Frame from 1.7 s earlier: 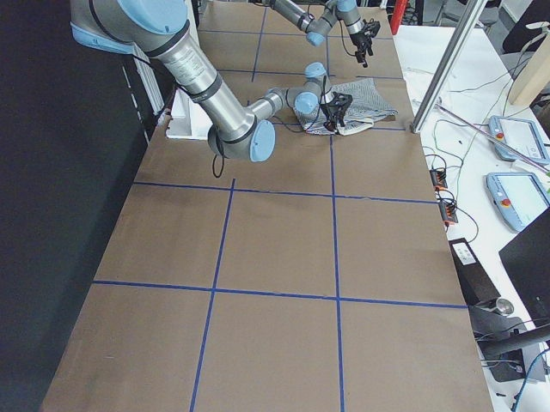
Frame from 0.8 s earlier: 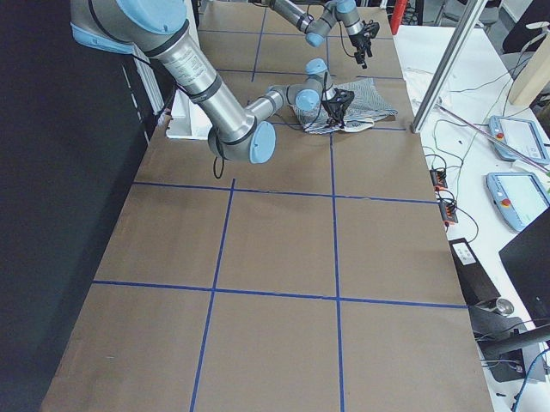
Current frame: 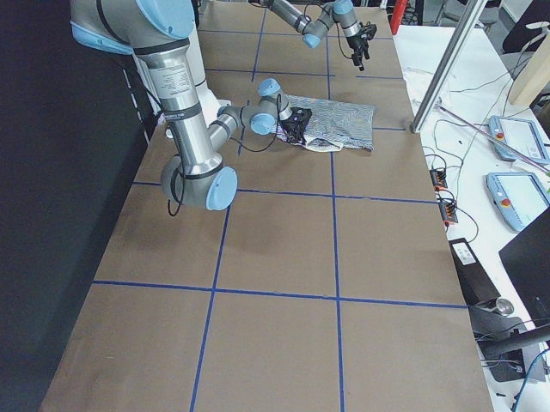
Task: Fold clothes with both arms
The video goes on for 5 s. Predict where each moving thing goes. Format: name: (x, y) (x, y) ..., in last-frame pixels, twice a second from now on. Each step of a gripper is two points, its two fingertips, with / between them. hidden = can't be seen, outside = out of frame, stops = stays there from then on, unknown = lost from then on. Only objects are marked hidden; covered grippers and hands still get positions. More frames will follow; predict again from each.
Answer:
striped shirt: (327, 124) (327, 124) (327, 124) (326, 123) (325, 123) (325, 123) (323, 123) (321, 124) (318, 126) stops
robot's left gripper: (367, 62)/(362, 73) (365, 62)/(360, 73) (364, 62)/(358, 72) (362, 62)/(357, 72) (362, 62)/(356, 72) (361, 63)/(355, 73) (361, 63)/(355, 73) (360, 63)/(355, 73) (361, 63)/(355, 73) (356, 63)/(349, 72) (330, 70)/(326, 76)
robot's right gripper: (306, 143)/(305, 144) (302, 134)/(298, 144) (284, 124)/(281, 138) (274, 124)/(272, 134) (273, 128)/(272, 134) (276, 131)/(276, 131) (278, 134)/(278, 134) (269, 141)/(269, 141) (261, 147)/(261, 147) (263, 137)/(262, 149) (270, 136)/(269, 155)

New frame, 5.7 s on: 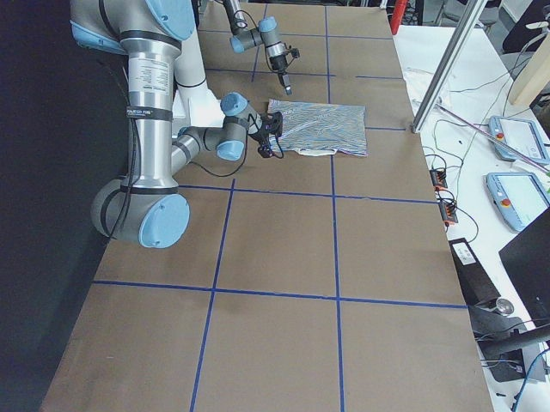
robot's left gripper: (290, 93)/(292, 95) (279, 100)/(282, 102) (273, 104)/(275, 106) stops
robot's right gripper: (274, 135)/(273, 155) (275, 135)/(274, 155) (275, 136)/(274, 156) (275, 136)/(274, 156) (276, 136)/(274, 156) (285, 122)/(276, 139) (284, 124)/(274, 135) (282, 128)/(272, 138) (276, 130)/(267, 140) (276, 133)/(266, 142) (276, 136)/(267, 144)

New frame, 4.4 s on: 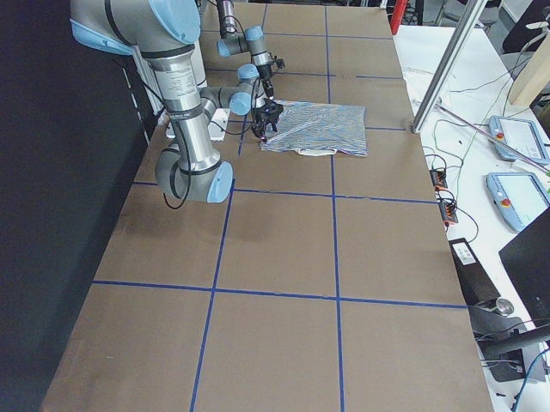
striped shirt: (315, 128) (315, 128) (315, 128) (315, 128) (316, 128) (316, 127) (308, 125) (290, 121) (290, 121) (296, 121) (300, 122)
robot's left gripper: (273, 106)/(273, 106) (273, 106)/(273, 106) (273, 106)/(273, 106) (273, 106)/(273, 106) (273, 106)/(273, 107) (273, 106)/(273, 106) (269, 94)/(269, 94) (258, 71)/(258, 71) (276, 74)/(276, 74) (295, 71)/(295, 71) (310, 80)/(310, 80)
robot's right gripper: (276, 133)/(266, 142) (276, 136)/(267, 144) (276, 136)/(267, 144) (276, 136)/(267, 144) (274, 138)/(270, 141) (273, 139)/(272, 139) (270, 125)/(270, 125) (255, 110)/(255, 110) (262, 113)/(261, 113) (281, 118)/(281, 119) (298, 122)/(298, 122)

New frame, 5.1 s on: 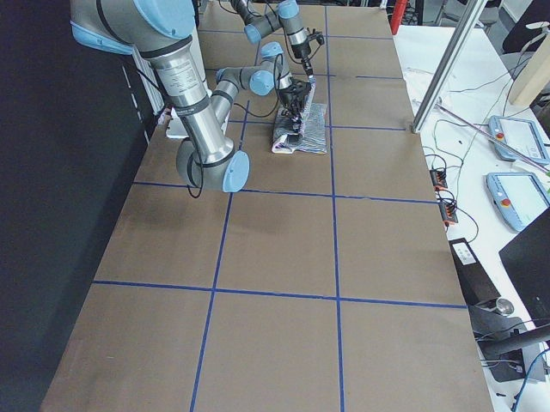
robot's left gripper: (312, 83)/(312, 84) (317, 92)/(317, 93) (318, 96)/(318, 96) (321, 87)/(321, 93) (322, 77)/(319, 84) (322, 77)/(319, 84) (322, 77)/(319, 84) (321, 78)/(319, 85) (320, 88)/(318, 96) (313, 98)/(310, 107) (313, 103)/(309, 113)
robot's right gripper: (300, 122)/(300, 123) (306, 128)/(305, 129) (312, 132)/(311, 133) (315, 125)/(311, 131) (306, 115)/(300, 128) (302, 123)/(298, 136) (315, 128)/(311, 139) (343, 137)/(339, 148) (353, 134)/(350, 146) stops

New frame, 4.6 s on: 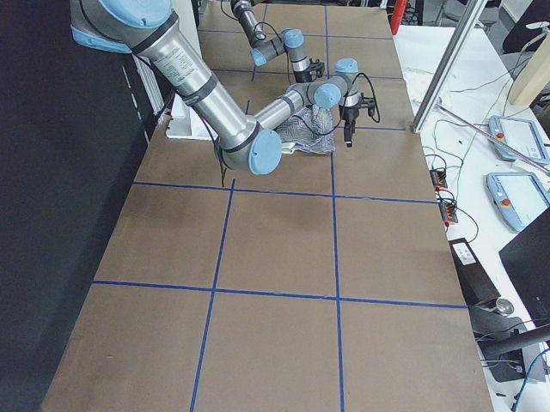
robot's left gripper: (312, 99)/(309, 108) (314, 102)/(311, 112) (326, 100)/(324, 111) (341, 90)/(339, 101) (329, 87)/(325, 96) (303, 95)/(298, 103) (299, 96)/(294, 105) (302, 94)/(296, 103) (302, 88)/(295, 97) (306, 75)/(298, 84) (326, 44)/(316, 54)
robot's right gripper: (352, 134)/(349, 147) (352, 135)/(349, 148) (352, 137)/(349, 149) (350, 135)/(347, 148) (348, 134)/(346, 147) (347, 135)/(345, 149) (347, 136)/(344, 150) (346, 138)/(344, 152) (346, 140)/(343, 154) (346, 143)/(343, 157) (340, 171)/(342, 187)

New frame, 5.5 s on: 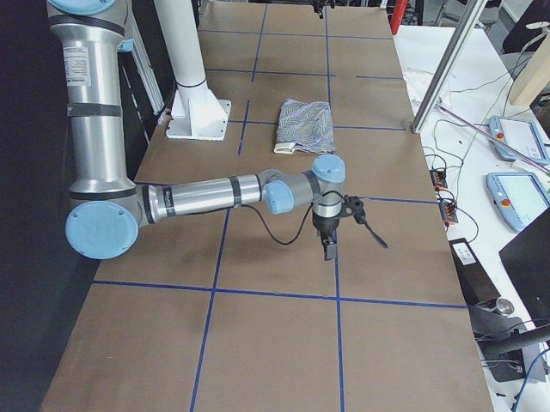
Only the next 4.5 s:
robot's left gripper: (331, 12)/(321, 21) (324, 14)/(316, 21) outside/(315, 4) outside outside outside/(302, 1) stops
robot's right gripper: (319, 239)/(326, 262) (302, 263)/(305, 289) (291, 258)/(291, 286) (279, 264)/(277, 293) (271, 273)/(269, 303) stops

